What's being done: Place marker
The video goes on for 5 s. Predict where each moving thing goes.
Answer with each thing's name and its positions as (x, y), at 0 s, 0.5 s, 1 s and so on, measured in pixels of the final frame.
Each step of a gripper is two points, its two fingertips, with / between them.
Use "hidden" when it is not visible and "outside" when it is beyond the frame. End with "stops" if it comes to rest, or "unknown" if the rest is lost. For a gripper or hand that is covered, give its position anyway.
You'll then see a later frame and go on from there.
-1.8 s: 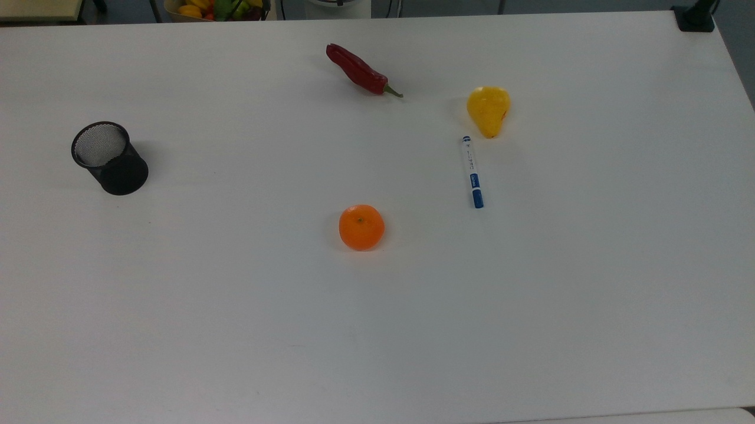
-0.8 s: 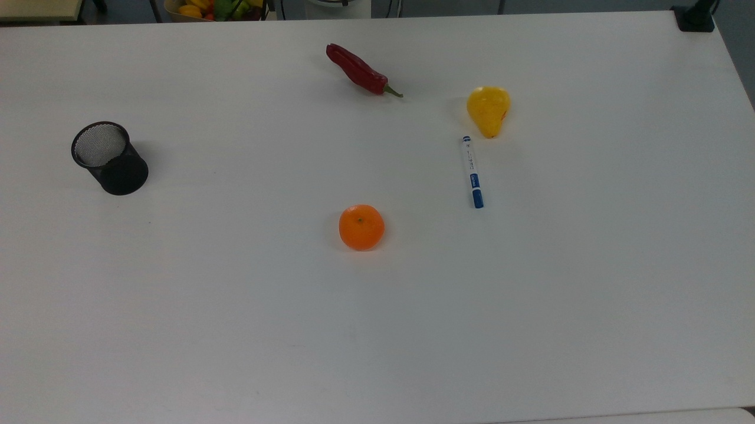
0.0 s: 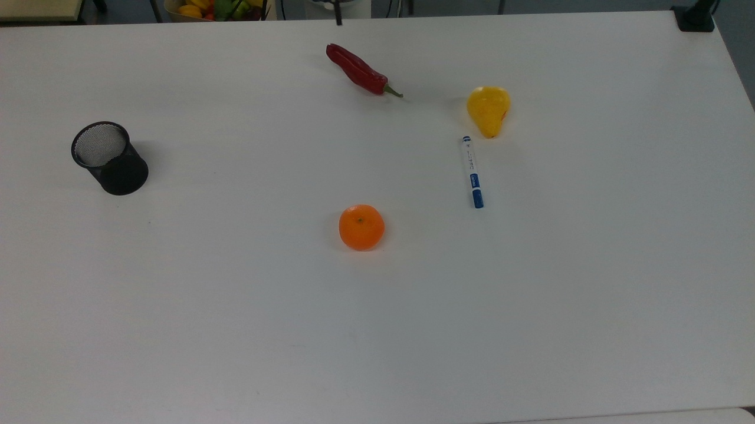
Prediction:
blue and white marker: (472, 172) (472, 172) (472, 172) (472, 172) (472, 172) (472, 172) (469, 173) (465, 172) (448, 121) (402, 60) (293, 47)
gripper: (341, 21)/(406, 13) (401, 79)/(462, 72) (434, 122)/(489, 118) (447, 147)/(488, 142) (454, 165)/(485, 162) (453, 169)/(482, 167) (463, 170)/(471, 170) (460, 172)/(469, 171) (448, 134)/(457, 134) (398, 56)/(409, 55) (295, 38)/(307, 37)

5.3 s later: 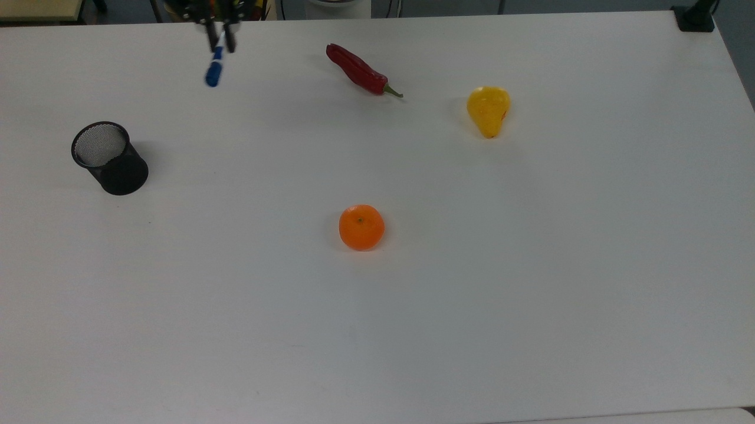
blue and white marker: (219, 48) (151, 95) (97, 131) (73, 135) (71, 143) (73, 146) (82, 150) (88, 150) (98, 155) (106, 158) (106, 158)
gripper: (217, 49)/(229, 49) (144, 96)/(156, 98) (95, 133)/(106, 136) (69, 133)/(78, 137) (69, 144)/(78, 148) (71, 146)/(81, 150) (78, 149)/(88, 153) (87, 150)/(96, 154) (78, 144)/(107, 157) (70, 137)/(111, 156) (54, 107)/(106, 129)

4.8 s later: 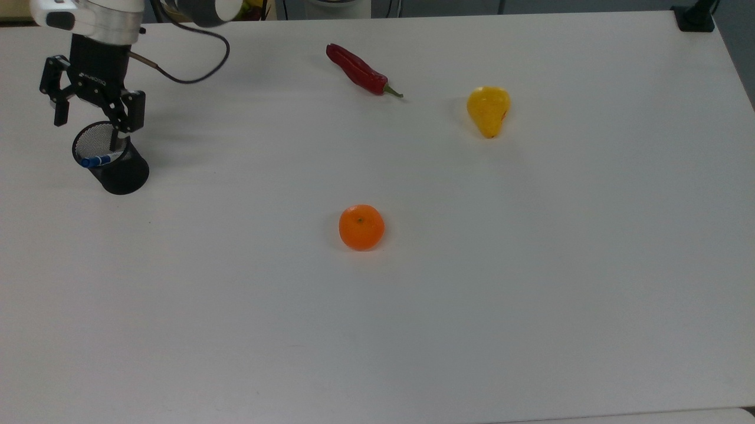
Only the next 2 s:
gripper: (61, 126)/(112, 148) (57, 68)/(111, 87) outside/(176, 2) outside (284, 1)/(352, 1)

